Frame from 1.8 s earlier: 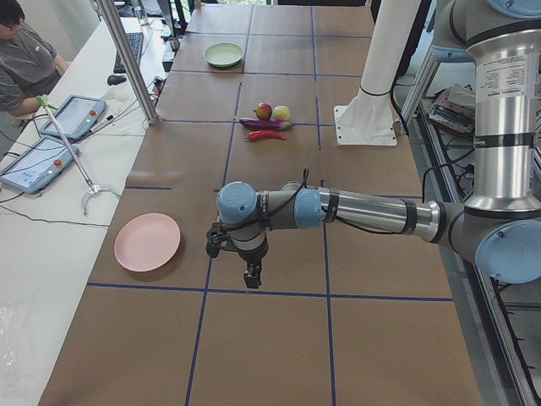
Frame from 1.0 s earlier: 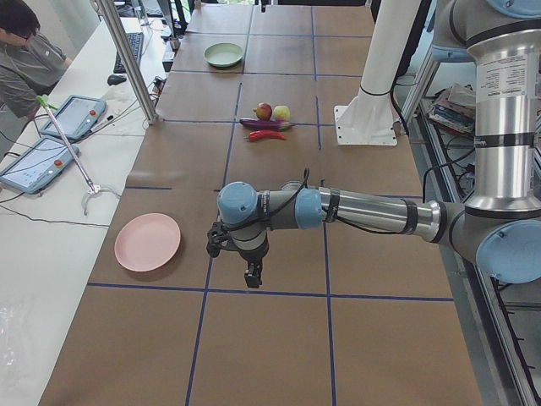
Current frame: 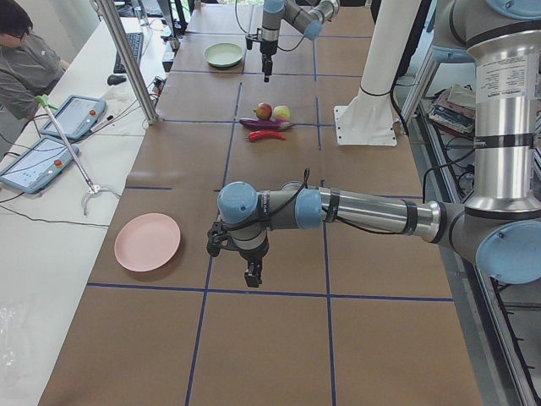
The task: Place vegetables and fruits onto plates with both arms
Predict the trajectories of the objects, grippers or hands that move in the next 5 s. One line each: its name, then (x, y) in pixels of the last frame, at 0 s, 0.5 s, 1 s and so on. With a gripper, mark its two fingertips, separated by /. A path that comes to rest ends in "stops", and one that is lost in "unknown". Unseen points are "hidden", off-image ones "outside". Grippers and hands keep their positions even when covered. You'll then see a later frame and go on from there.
yellow-green peach: (281, 113) (281, 113) (281, 113) (281, 112) (280, 110) (267, 82) (253, 66) (237, 53) (228, 45) stops
robot's left gripper: (258, 282)/(263, 252) (258, 282)/(263, 253) (258, 282)/(263, 253) (258, 282)/(263, 253) (258, 282)/(263, 253) (259, 283)/(264, 253) (259, 284)/(264, 254) (259, 283)/(264, 254) (259, 282)/(264, 253) (258, 280)/(263, 251) (244, 262)/(253, 234)
robot's right gripper: (266, 82)/(263, 73) (272, 111)/(271, 99) (279, 116)/(277, 103) (283, 119)/(281, 105) (282, 117)/(280, 107) (273, 89)/(271, 80) (247, 60)/(243, 52) (231, 52)/(227, 45) (232, 50)/(228, 44) (232, 49)/(228, 42) (232, 35)/(231, 28)

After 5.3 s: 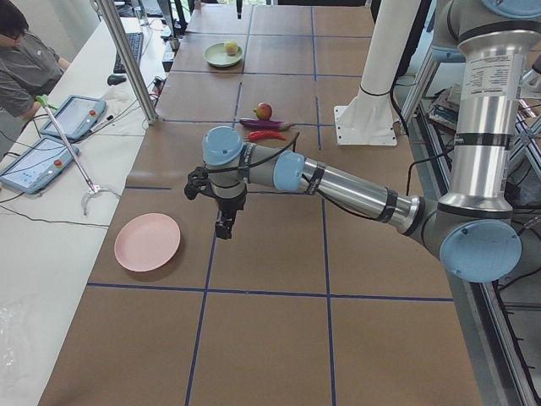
purple eggplant: (265, 124) hidden hidden (265, 124) (265, 124) (265, 124) (264, 122) (262, 120) (224, 156) (181, 197) (144, 233)
robot's left gripper: (228, 238)/(240, 212) (230, 188)/(236, 166) (259, 150)/(261, 133) (274, 132)/(273, 118) (276, 130)/(274, 118) (275, 132)/(274, 121) (276, 129)/(275, 124) (274, 125)/(274, 121) (234, 134)/(232, 130) (177, 194)/(175, 189) (160, 238)/(159, 233)
robot's right gripper: (240, 22)/(240, 16) (257, 14)/(257, 8) (265, 13)/(266, 7) stops

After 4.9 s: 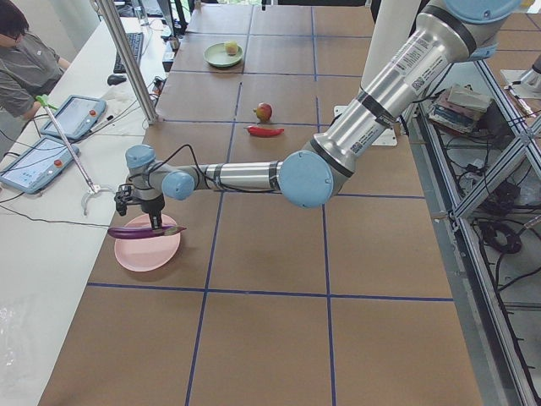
red pomegranate: (264, 112) (264, 112) (264, 112) (264, 112) (264, 112) (264, 112) (264, 112) (262, 110) (253, 102) (243, 93) (234, 78)
purple eggplant: (145, 232) (144, 243) (144, 249) stops
robot's left gripper: (160, 235)/(160, 229) (154, 248)/(156, 233) (156, 247)/(162, 223) (164, 238)/(170, 214) (165, 237)/(171, 213) (165, 236)/(171, 212) (165, 235)/(171, 212) stops
robot's right gripper: (265, 13)/(265, 6) (264, 12)/(264, 5) (261, 14)/(260, 8) (253, 32)/(250, 26) (254, 65)/(252, 57) (262, 97)/(261, 86) (264, 112)/(263, 100) (266, 118)/(264, 105) (266, 119)/(264, 107) (248, 102)/(246, 91) (227, 67)/(223, 58)

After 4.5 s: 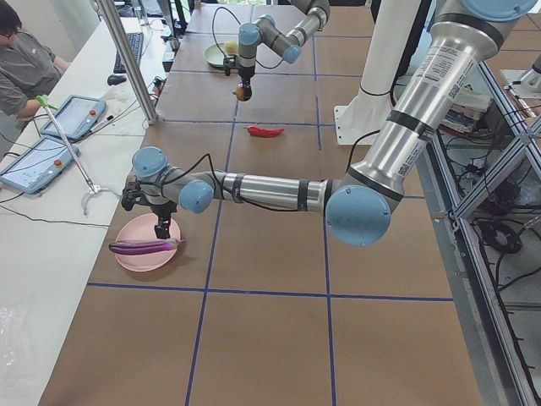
red pomegranate: (243, 93) (233, 78) (224, 63) (220, 56) stops
red chili pepper: (265, 132) (265, 132) (265, 132) hidden hidden hidden hidden (265, 132) (264, 130) (264, 129) (228, 161)
robot's left gripper: (167, 237)/(174, 213) (169, 235)/(176, 212) (169, 233)/(176, 210) (170, 230)/(177, 207) (185, 203)/(191, 183) (207, 165)/(209, 147) (228, 141)/(227, 125) (248, 137)/(246, 123) (262, 136)/(261, 128) (265, 133)/(265, 129) (237, 141)/(236, 138)
robot's right gripper: (247, 101)/(245, 90) (226, 66)/(223, 57) (225, 61)/(220, 53) (224, 59)/(220, 49) (222, 36)/(221, 27) (248, 19)/(248, 12) (274, 13)/(274, 6) (279, 12)/(278, 5) stops

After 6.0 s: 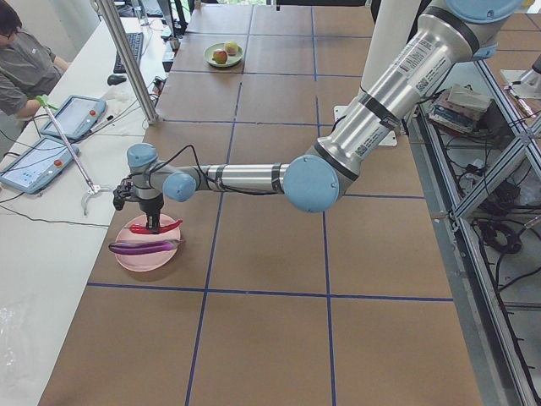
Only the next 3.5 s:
red chili pepper: (154, 228) (156, 239) stops
robot's left gripper: (156, 234)/(157, 228) (152, 239)/(159, 220) (165, 245)/(174, 222) (203, 253)/(213, 228) (244, 287)/(250, 257) (249, 293)/(255, 262) stops

